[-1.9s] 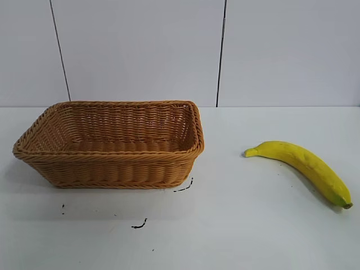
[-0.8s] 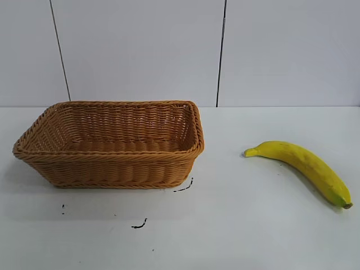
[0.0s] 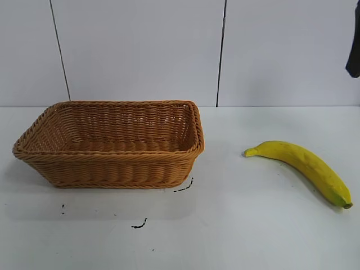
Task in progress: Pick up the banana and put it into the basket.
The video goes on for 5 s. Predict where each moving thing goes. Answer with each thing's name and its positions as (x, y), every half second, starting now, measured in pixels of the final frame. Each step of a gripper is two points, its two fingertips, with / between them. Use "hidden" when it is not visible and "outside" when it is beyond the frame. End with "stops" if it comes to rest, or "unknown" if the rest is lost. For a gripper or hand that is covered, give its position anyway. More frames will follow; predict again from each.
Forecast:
yellow banana: (306, 165) (306, 165) (306, 165) (306, 165) (306, 165) (312, 155) (314, 90) (275, 69) (213, 69) (149, 70) (124, 85)
black robot gripper: (353, 76)/(359, 79) (317, 107)/(353, 106) (296, 139)/(339, 134) (286, 166)/(331, 160) (291, 172)/(328, 167) (306, 162)/(330, 156) (310, 98)/(334, 91) (272, 77)/(296, 69) (211, 78)/(233, 68) (151, 81)/(165, 71) (127, 96)/(134, 85)

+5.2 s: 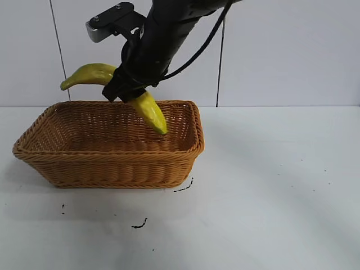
yellow banana: (120, 91) (120, 107) (126, 148) stops
black robot gripper: (124, 102)/(129, 91) (119, 109)/(128, 97) (117, 103)/(142, 90) (168, 64)/(218, 55) (264, 69)/(315, 66) (306, 74)/(359, 78) (300, 74)/(356, 83) outside outside outside outside

